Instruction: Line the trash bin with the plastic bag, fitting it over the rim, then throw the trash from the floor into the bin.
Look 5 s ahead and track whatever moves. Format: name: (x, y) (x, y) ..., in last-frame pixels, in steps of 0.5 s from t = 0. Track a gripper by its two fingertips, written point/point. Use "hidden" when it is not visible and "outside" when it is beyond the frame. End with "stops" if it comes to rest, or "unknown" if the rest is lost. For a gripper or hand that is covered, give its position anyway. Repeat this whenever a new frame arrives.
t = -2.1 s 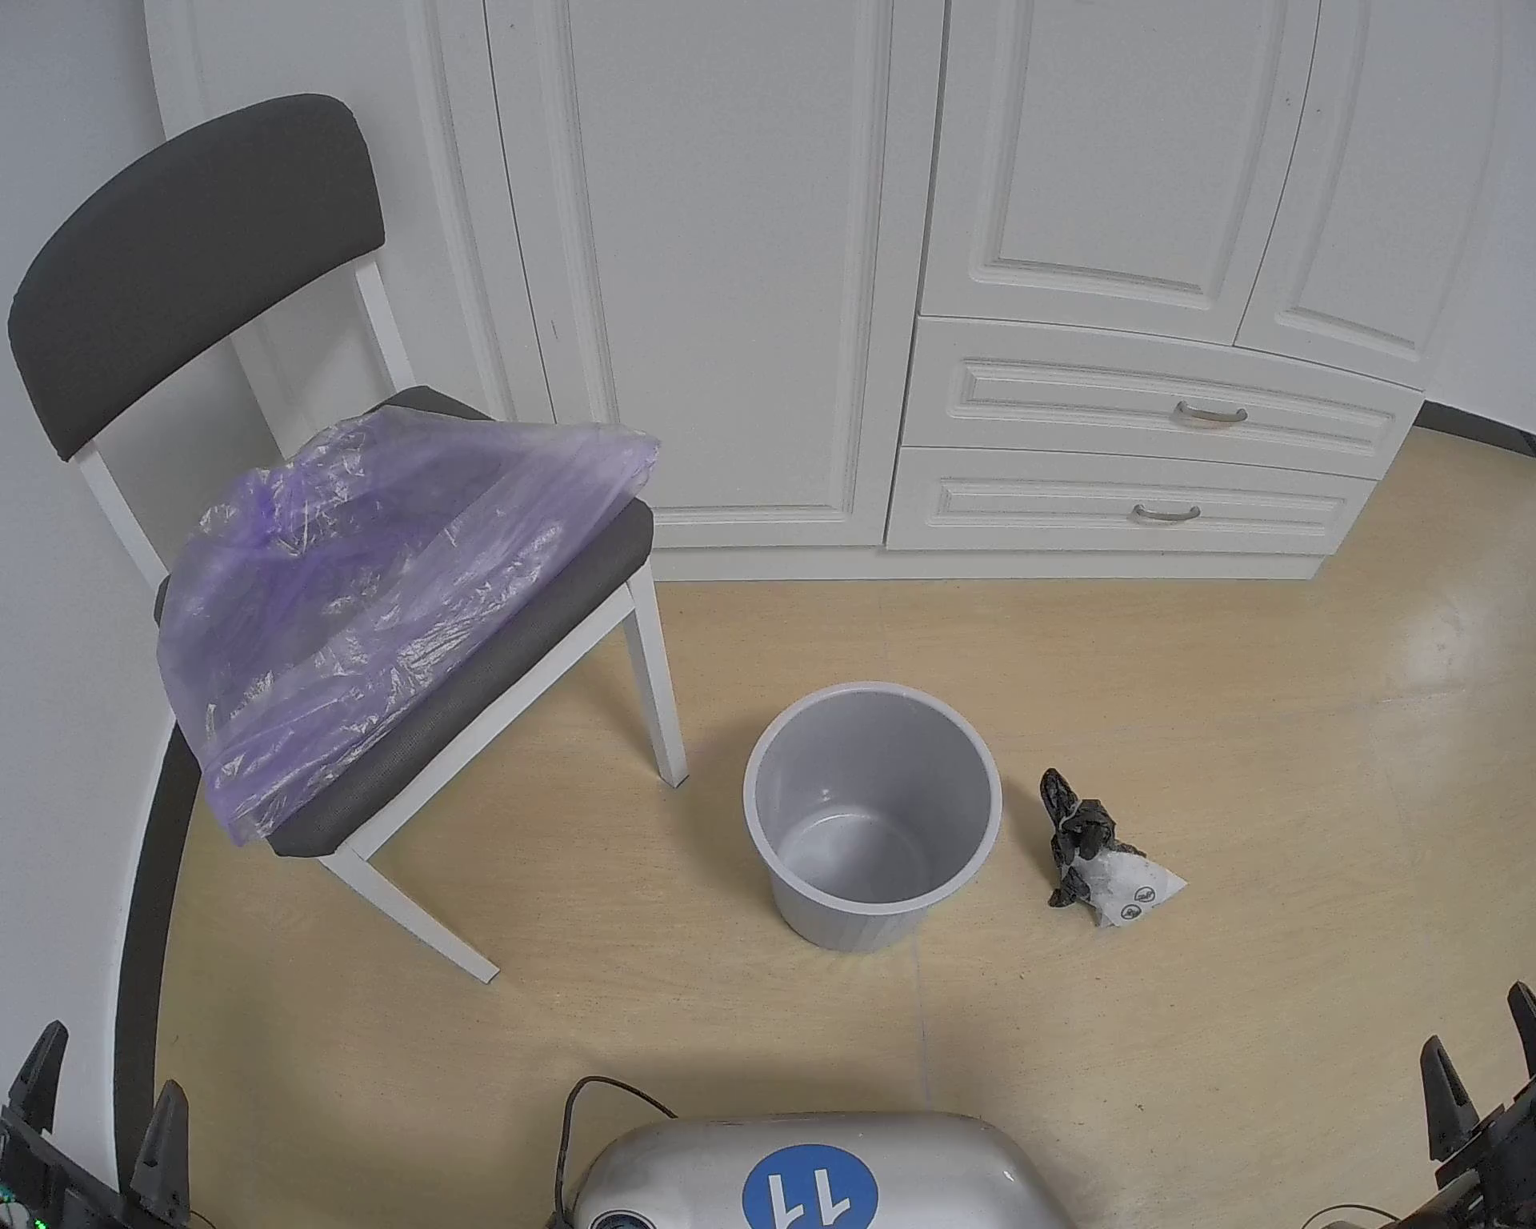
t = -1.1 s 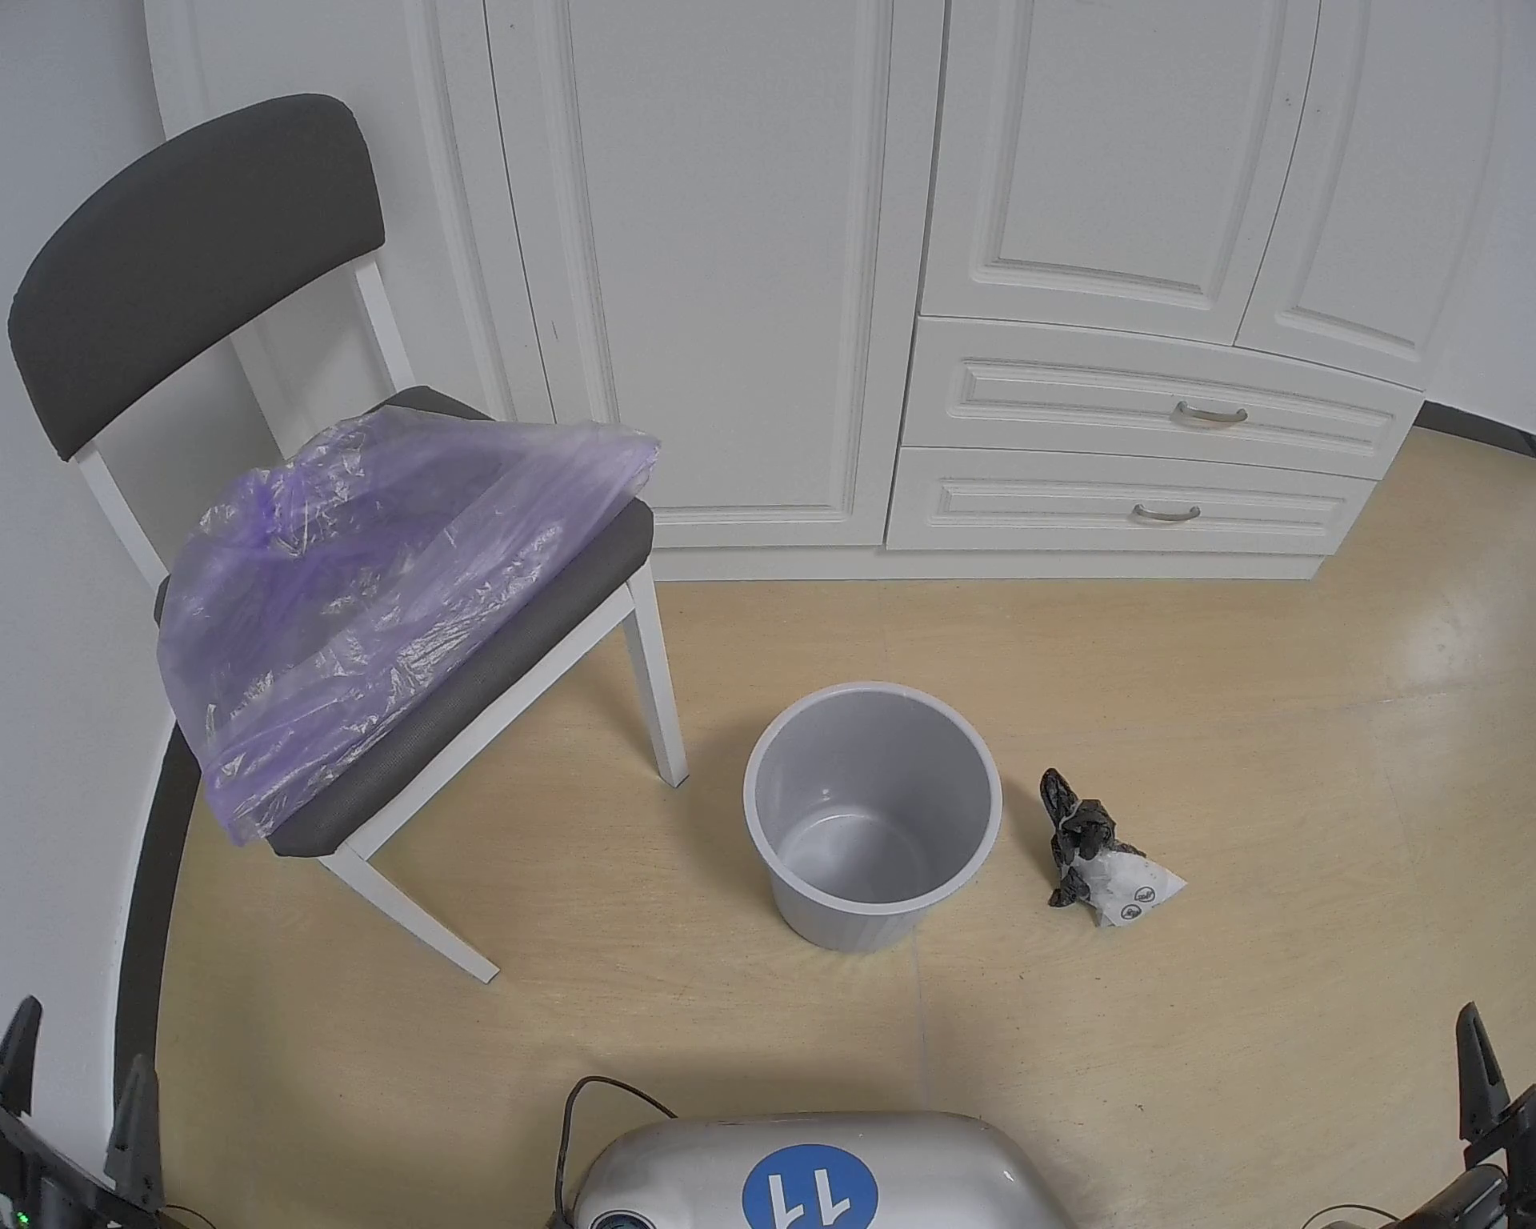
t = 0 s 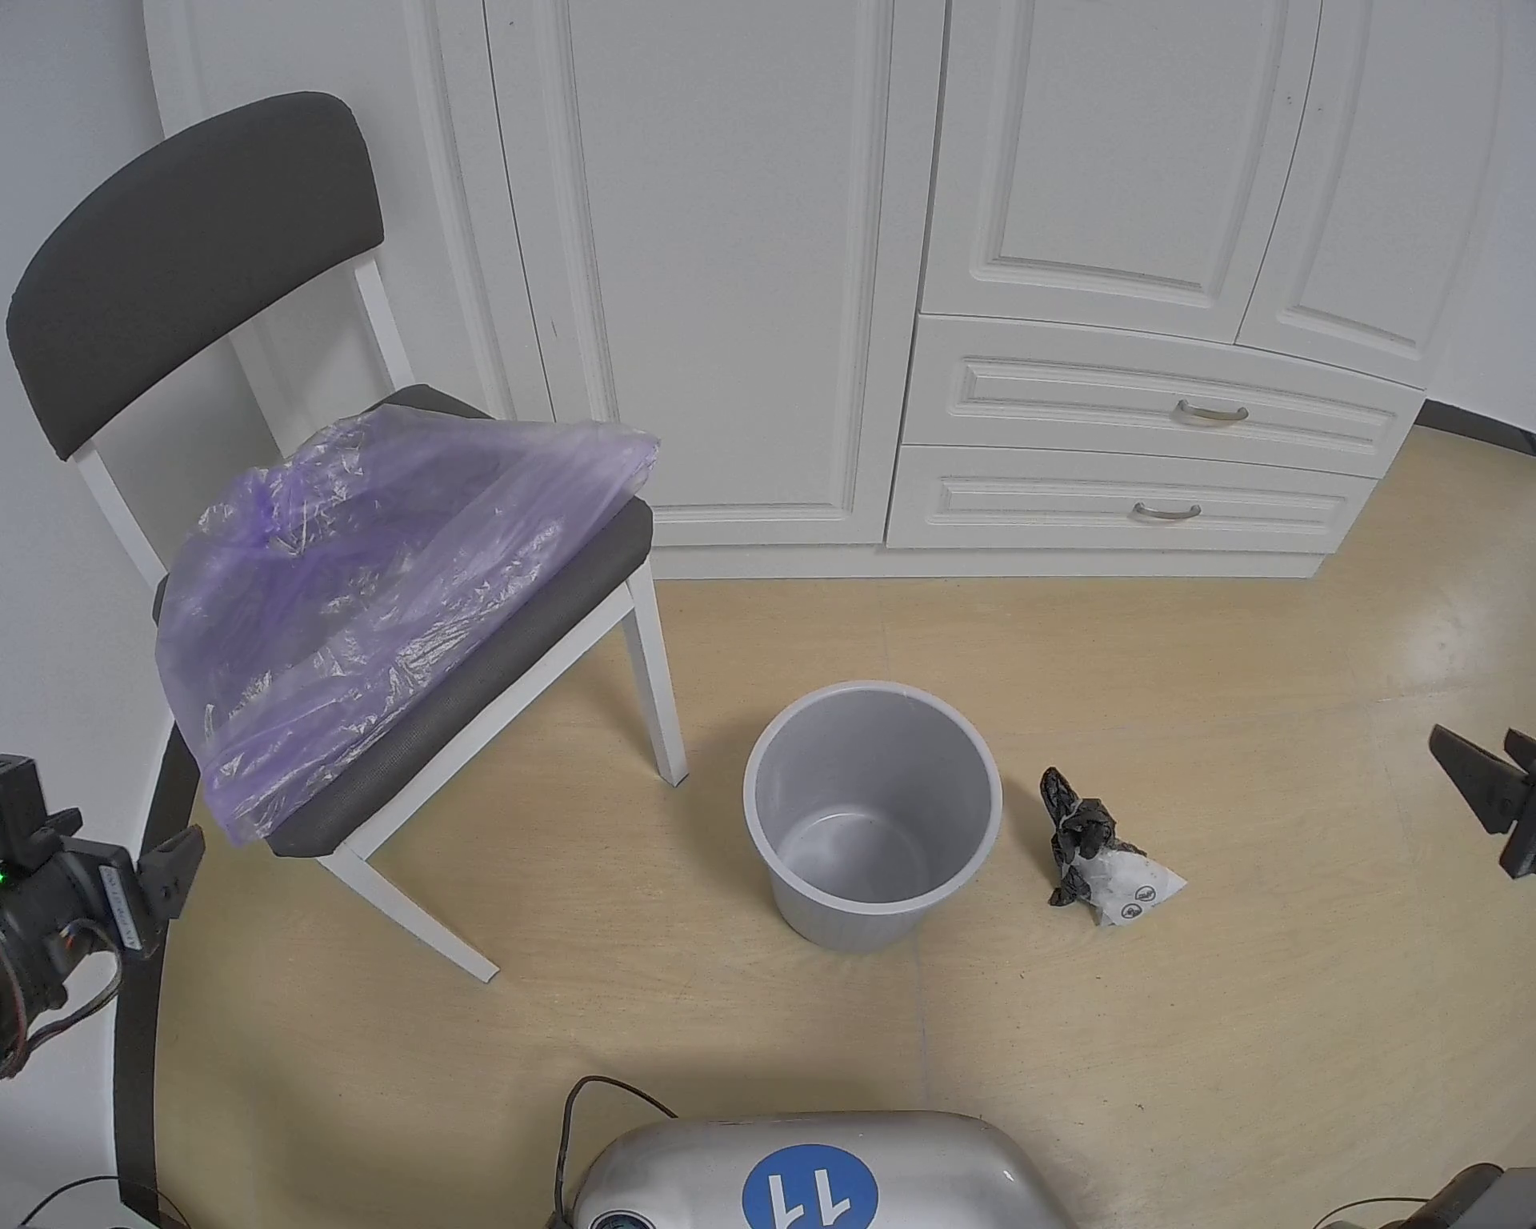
purple plastic bag: (379, 591) (379, 591) (377, 588) (374, 583) (370, 591) (377, 586) (446, 655) (514, 723) (583, 792) (560, 823) (537, 855)
robot's left gripper: (82, 824)/(198, 839) (144, 818)/(260, 838) (132, 791)/(241, 798) (111, 748)/(216, 740) (172, 773)/(178, 772) (197, 716)/(202, 716) (324, 685)/(331, 688) (279, 677)/(284, 684) (264, 718)/(268, 728) (260, 728)/(262, 739) (192, 690)/(190, 701)
robot's right gripper: (1436, 735)/(1507, 739) (1362, 721)/(1442, 733) (1379, 704)/(1458, 724) (1383, 705)/(1460, 727) (1378, 715)/(1455, 737) (1359, 721)/(1438, 738) (1317, 721)/(1399, 727) (1219, 781)/(1312, 758) (1133, 796)/(1227, 763) (1048, 894)/(1148, 849) (1005, 976)/(1104, 918)

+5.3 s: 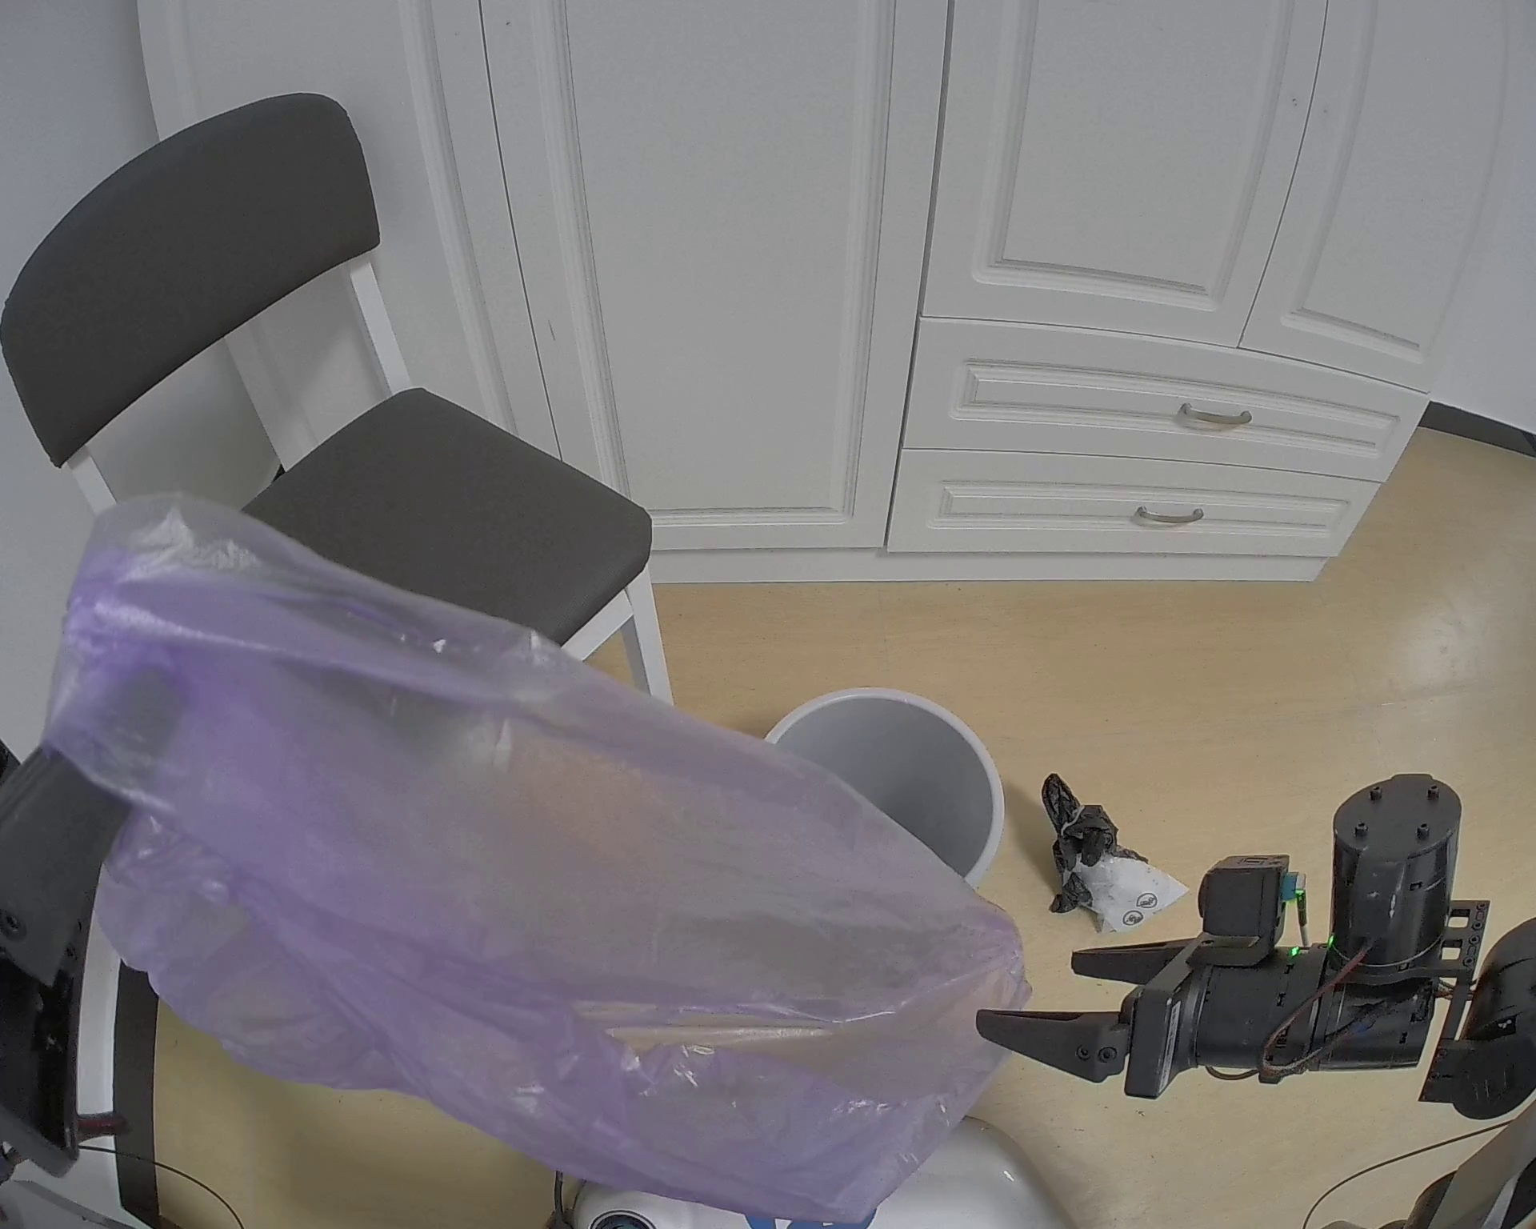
purple plastic bag: (523, 874) (492, 864) (502, 838) (516, 838) (516, 840) (528, 859) (590, 906) (712, 948) (811, 955) (876, 917) (903, 882)
robot's left gripper: (174, 691)/(171, 703) (113, 729)/(104, 743) (117, 738)/(109, 754) (133, 746)/(125, 762) (136, 749)/(129, 764) (147, 760)/(139, 776) (198, 801)/(193, 817) (431, 816)/(435, 826) (504, 821)/(513, 826) (527, 758)/(536, 759) (545, 749)/(555, 749)
robot's right gripper: (986, 1020)/(1077, 962) (962, 962)/(1051, 920) (939, 953)/(1031, 918) (938, 896)/(1029, 867) (938, 921)/(1032, 891) (948, 906)/(1039, 878) (995, 896)/(1000, 894) (1040, 842)/(1044, 841) (1109, 840)/(1114, 840) (1203, 778)/(1209, 778) (1236, 744)/(1241, 744)

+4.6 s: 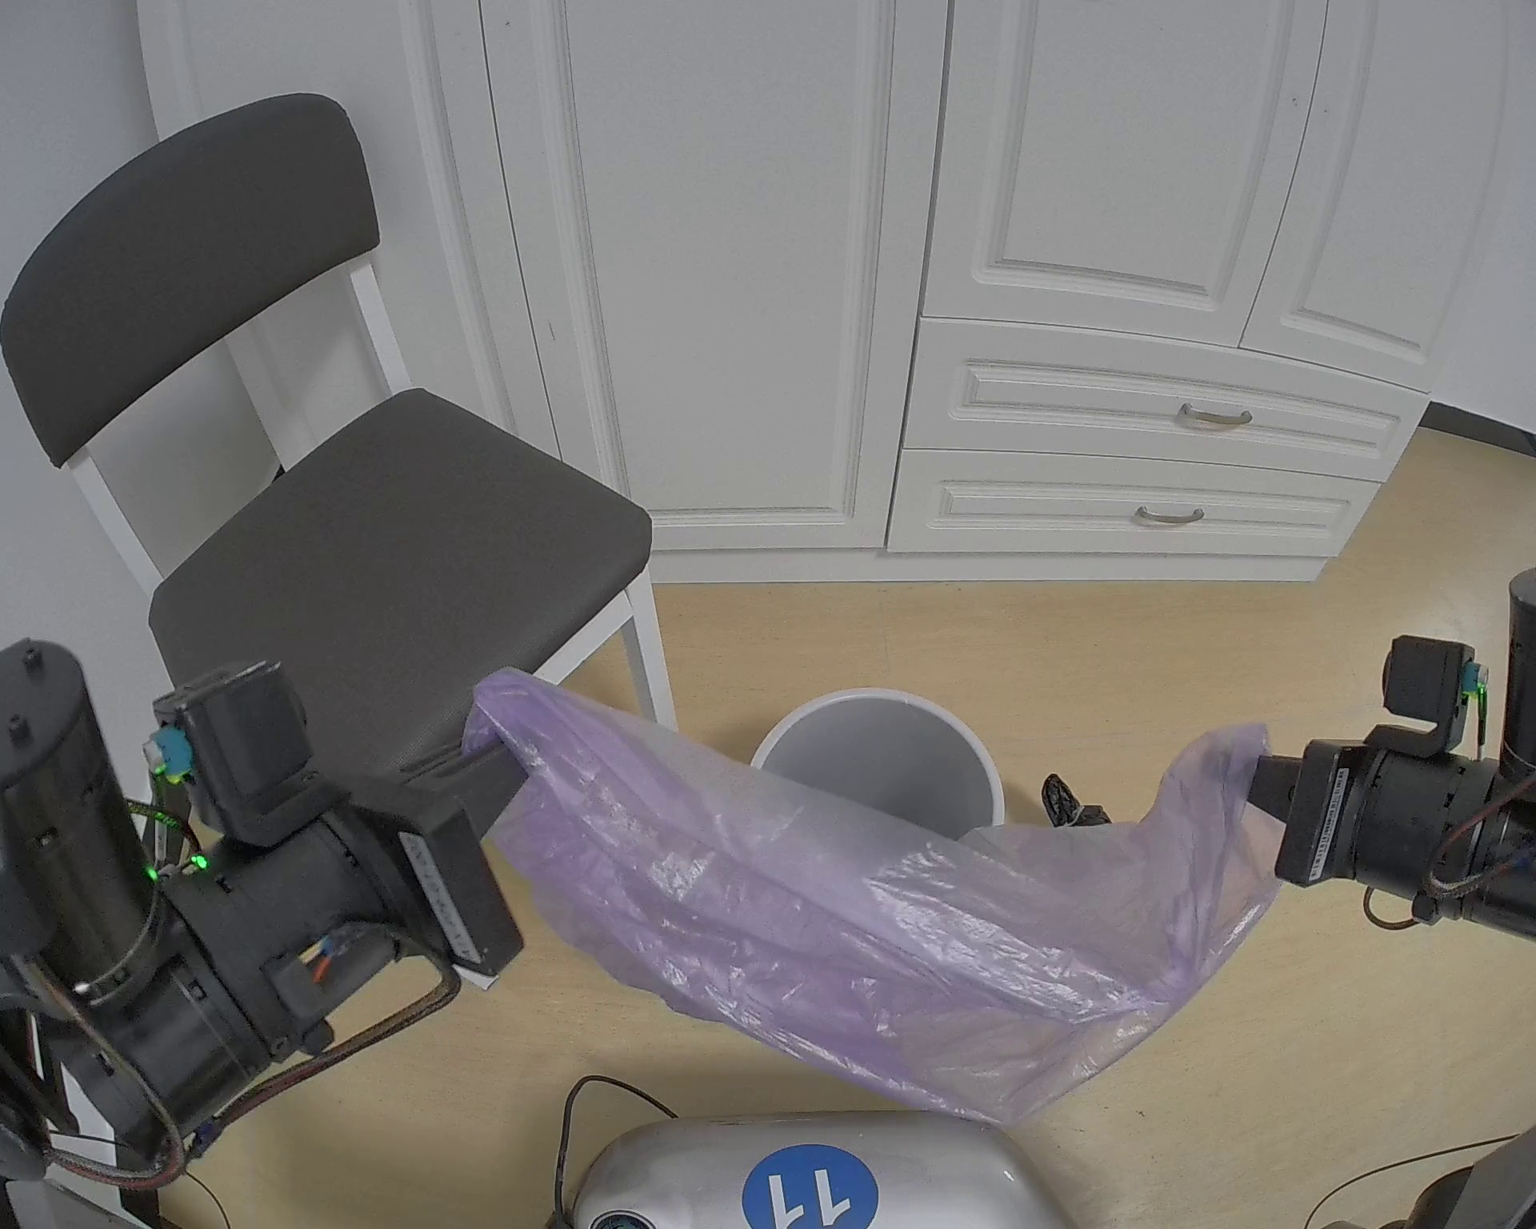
purple plastic bag: (888, 907) (907, 876) (912, 904) (916, 932) (917, 939) (912, 915) (907, 900) (893, 914) (931, 864) (914, 843) (897, 821)
robot's left gripper: (527, 746)/(537, 746) (552, 755)/(562, 755) (589, 781)/(599, 781) (652, 838)/(662, 839) (614, 840)/(622, 841) (586, 845)/(594, 846) (573, 849)/(581, 850) (557, 852)/(565, 853) (640, 781)/(648, 784) (794, 732)/(801, 737) (852, 685)/(861, 687)
robot's right gripper: (1211, 765)/(1216, 764) (1242, 742)/(1248, 742) (1233, 785)/(1239, 783) (1192, 835)/(1199, 833) (1228, 841)/(1234, 838) (1263, 838)/(1269, 836) (1283, 872)/(1289, 869) (1293, 886)/(1298, 883) (1258, 834)/(1263, 829) (1185, 729)/(1190, 725) (1043, 763)/(1048, 761)

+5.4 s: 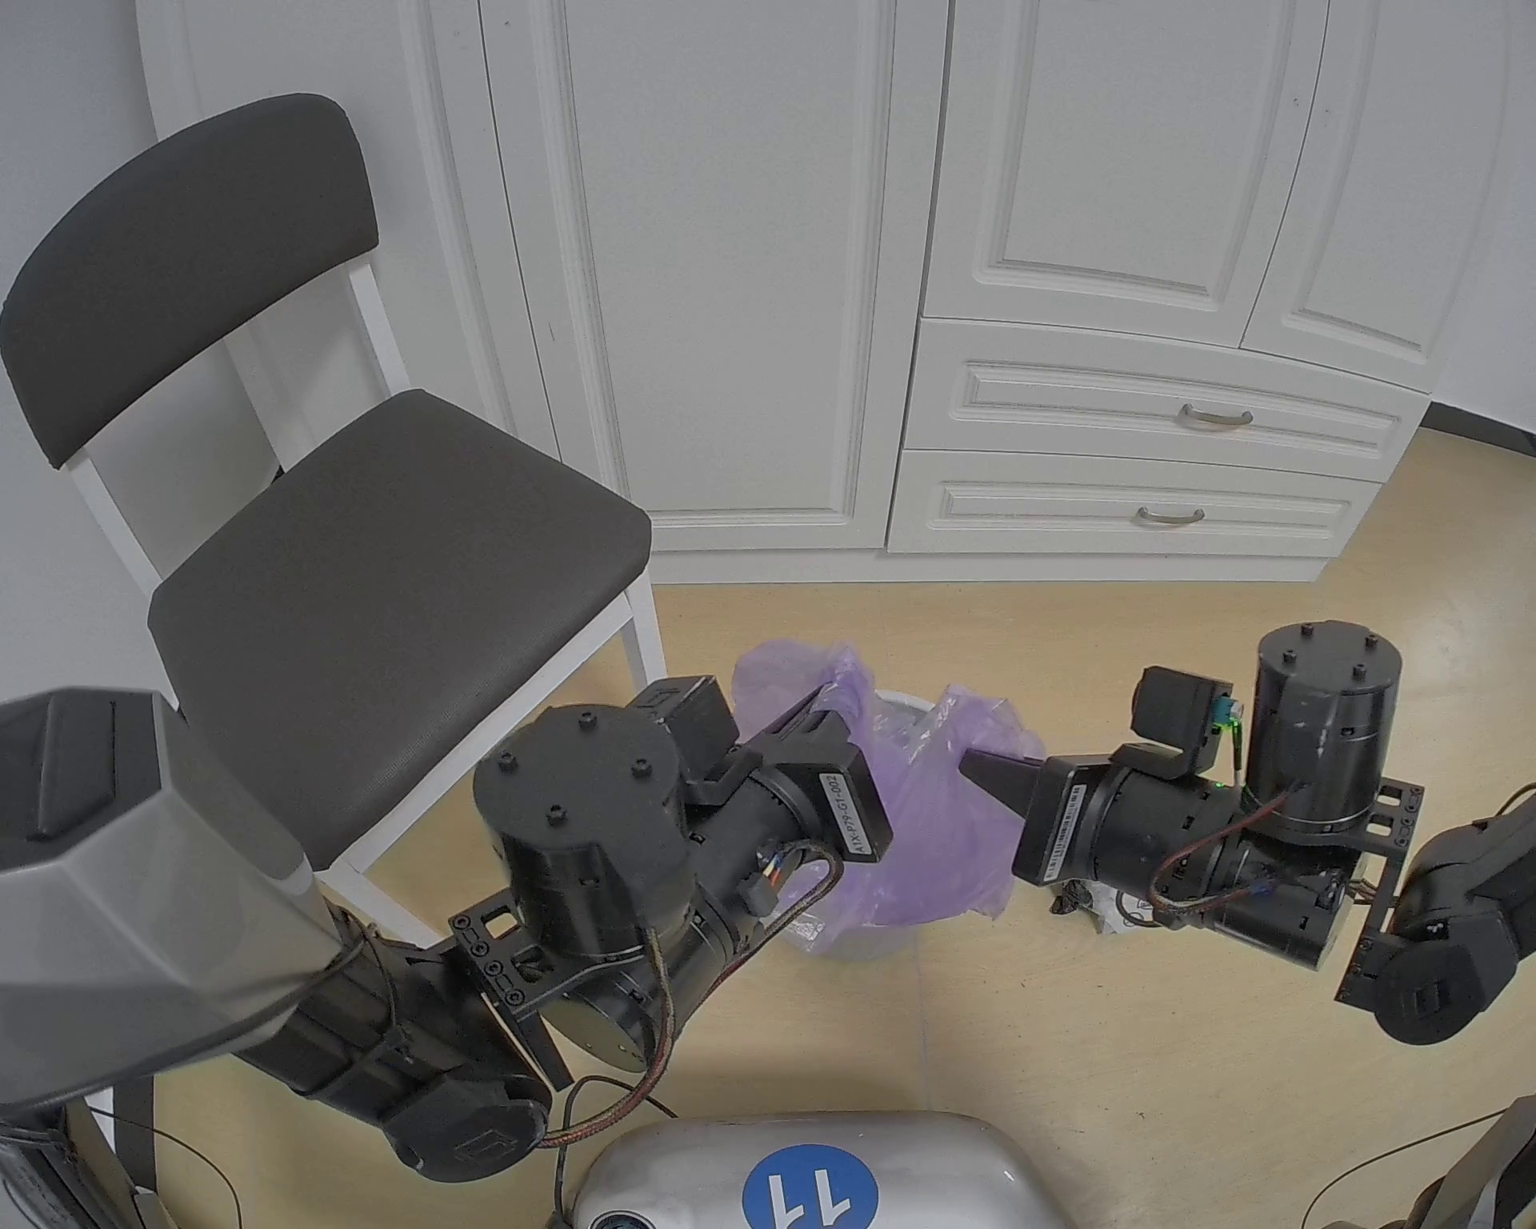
purple plastic bag: (883, 804) (874, 810) (864, 816) (857, 821) (858, 823) (859, 825) (866, 824) (874, 821) (879, 812) (885, 803) (890, 795)
robot's left gripper: (839, 701)/(848, 701) (840, 716)/(848, 716) (826, 717)/(834, 717) (817, 727)/(824, 726) (795, 726)/(801, 724) (791, 739)/(797, 738) (779, 757)/(785, 756) (743, 737)/(750, 736) (700, 717)/(707, 716) (680, 730)/(686, 730) (656, 741)/(662, 741)
robot's right gripper: (966, 762)/(972, 762) (934, 800)/(940, 800) (920, 755)/(925, 756) (883, 778)/(887, 780) (922, 771)/(926, 773) (924, 776)/(928, 777) (960, 752)/(965, 753) (1002, 741)/(1007, 741) (1077, 728)/(1082, 728) (1110, 739)/(1116, 738) (1131, 752)/(1136, 751)

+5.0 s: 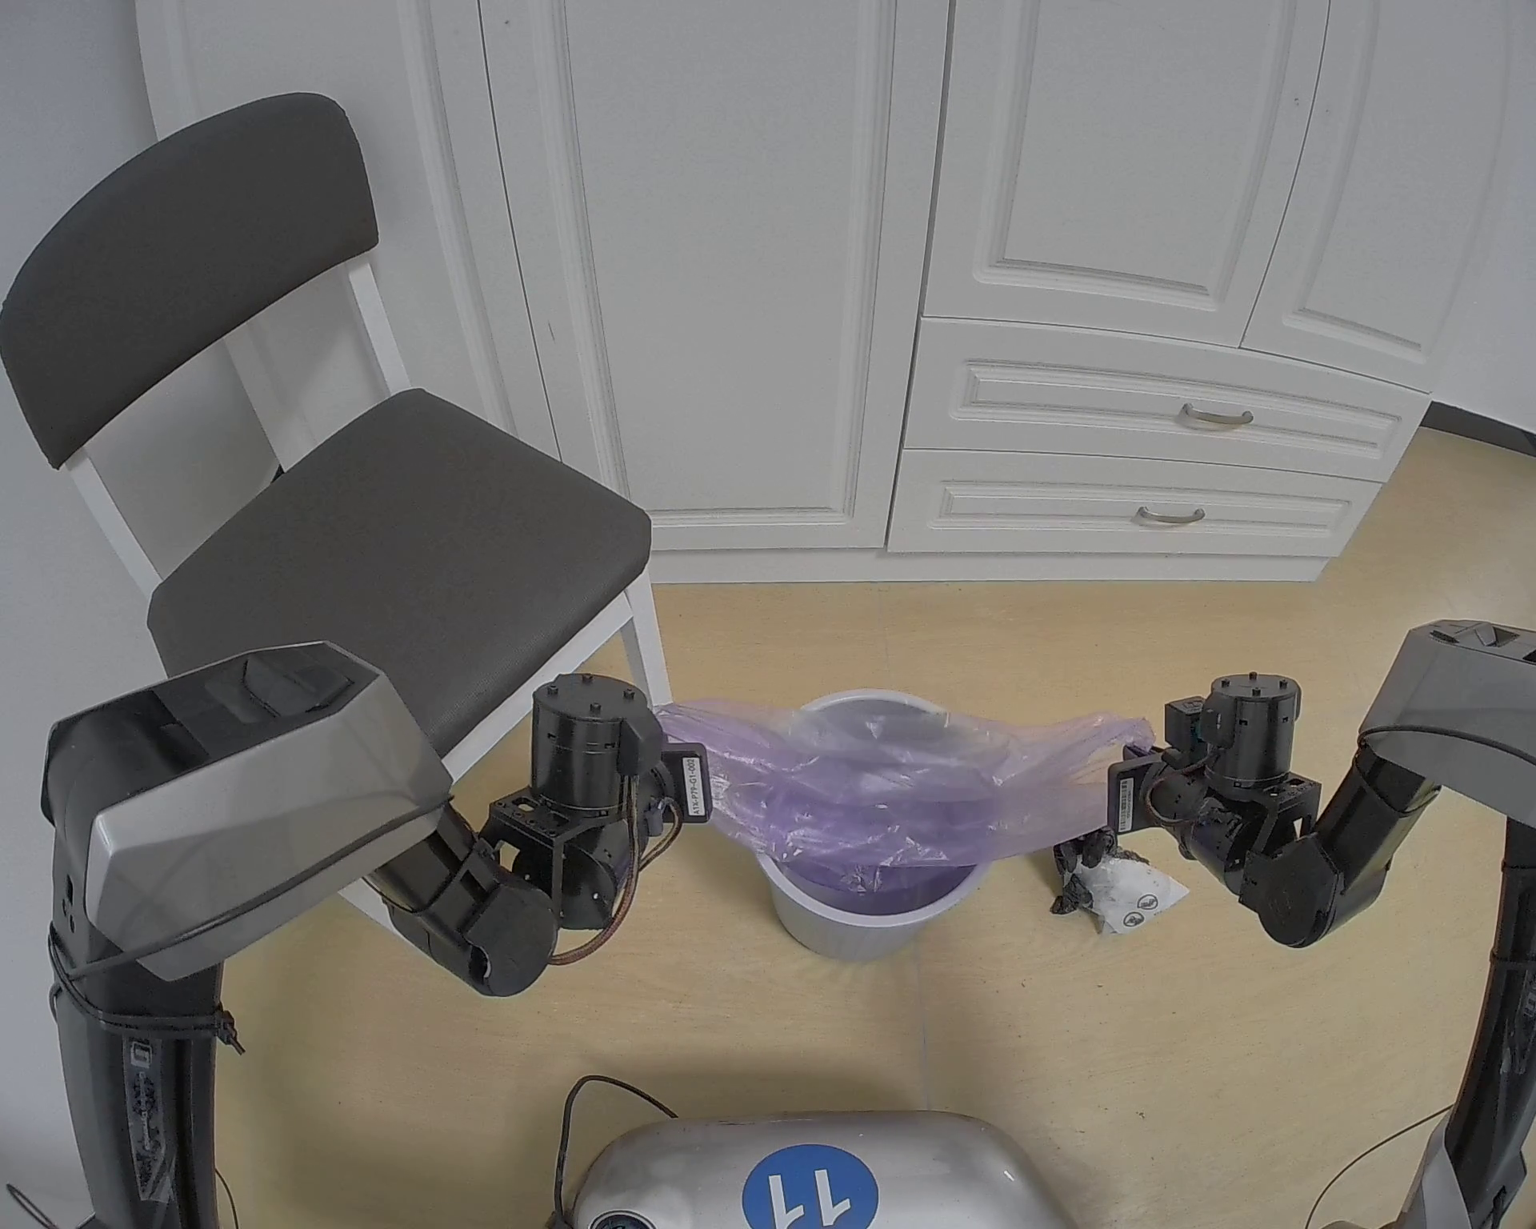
purple plastic bag: (890, 795) (886, 801) (879, 820) (874, 850) (874, 862) (874, 874) (873, 876) (871, 864) stops
robot's left gripper: (656, 741)/(662, 741) (657, 767)/(663, 767) (639, 801)/(645, 801) (629, 876)/(636, 877) (630, 896)/(636, 897) (618, 922)/(624, 923) (630, 887)/(636, 887) (638, 837)/(644, 836) (648, 818)/(653, 818) stops
robot's right gripper: (1131, 752)/(1136, 751) (1116, 768)/(1121, 767) (1097, 801)/(1102, 800) (1125, 858)/(1130, 856) (1131, 882)/(1136, 880) (1137, 910)/(1141, 907) (1093, 900)/(1098, 898) (1076, 874)/(1081, 872) (1065, 862)/(1069, 861) (1057, 865)/(1080, 860) (1030, 893)/(1118, 864)

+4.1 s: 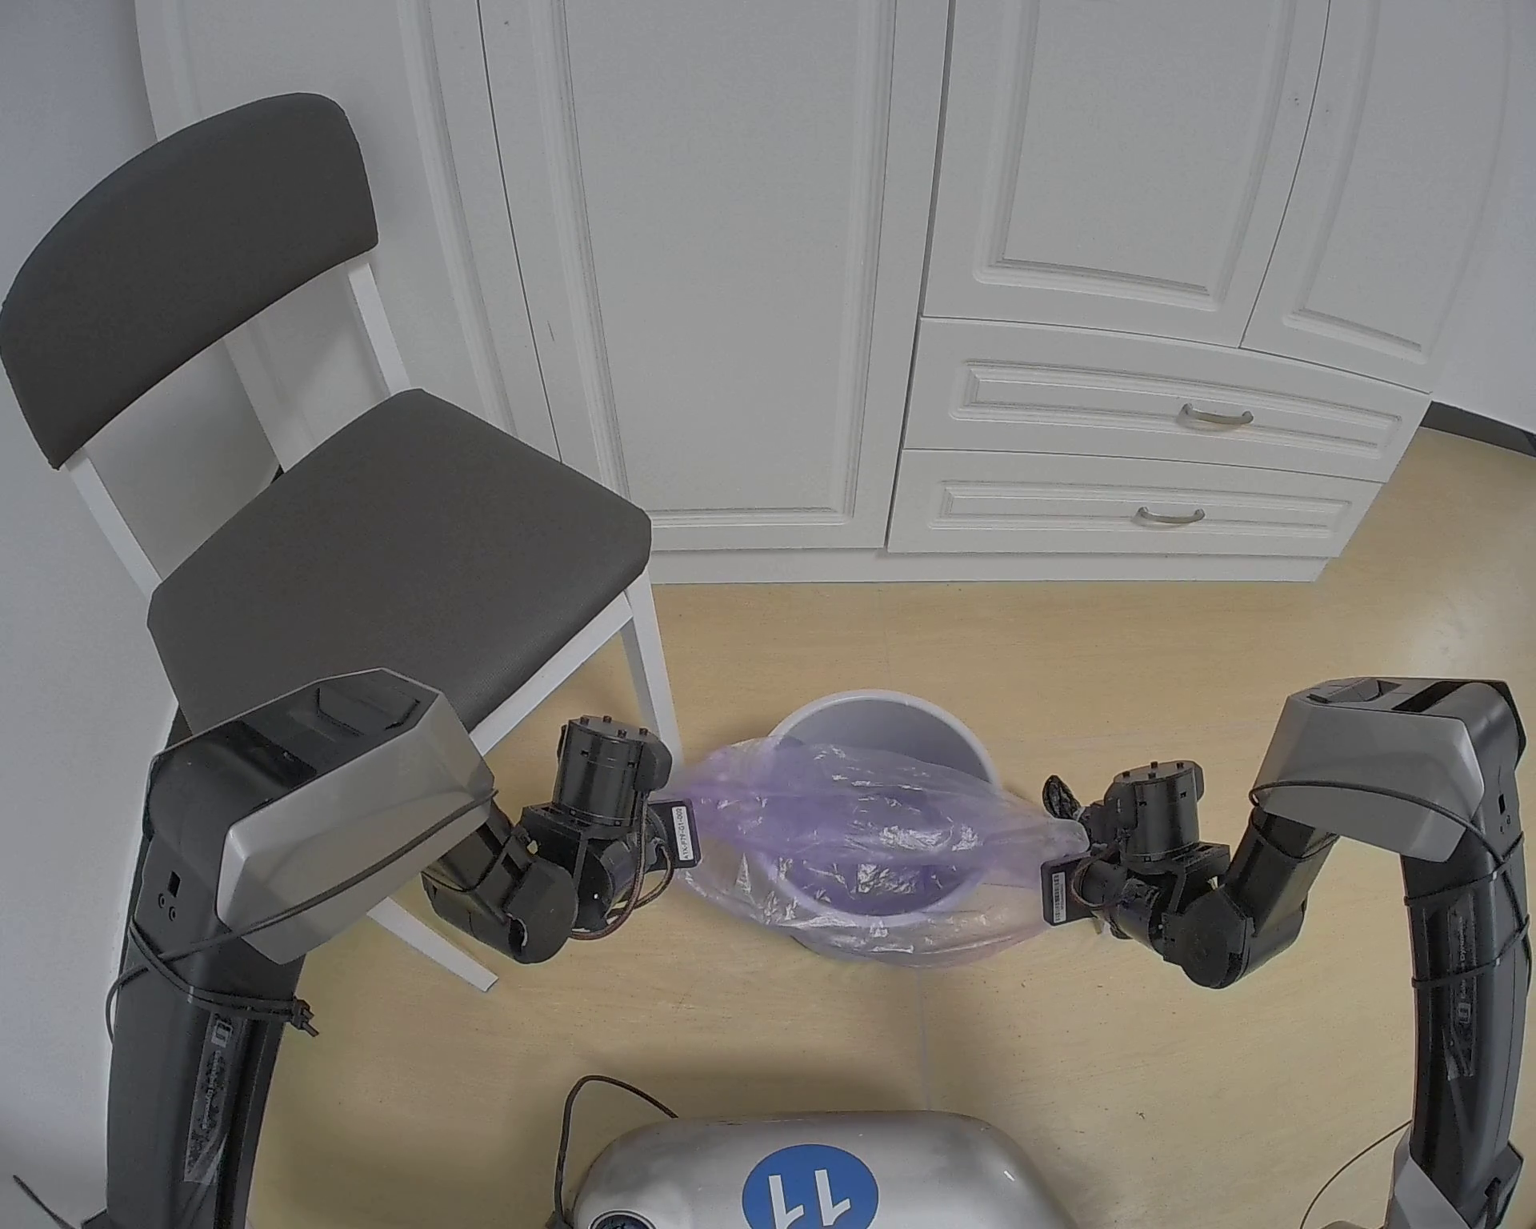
robot's left gripper: (650, 820)/(656, 819) (652, 815)/(657, 814) (651, 816)/(657, 815) (647, 819)/(653, 818) (647, 821)/(653, 820) (643, 824)/(657, 823) (599, 834)/(704, 827) (618, 847)/(721, 860) (592, 827)/(695, 848) (614, 795)/(733, 832) (609, 789)/(732, 831)
robot's right gripper: (1066, 862)/(1070, 861) (1040, 875)/(1099, 861) (1031, 890)/(1117, 860) (1038, 866)/(1109, 841) (1064, 868)/(1109, 842) (1070, 866)/(1112, 842) (1050, 817)/(1115, 802) (1020, 815)/(1090, 794) (1021, 796)/(1110, 771) (981, 857)/(1076, 804) (961, 885)/(1056, 832)

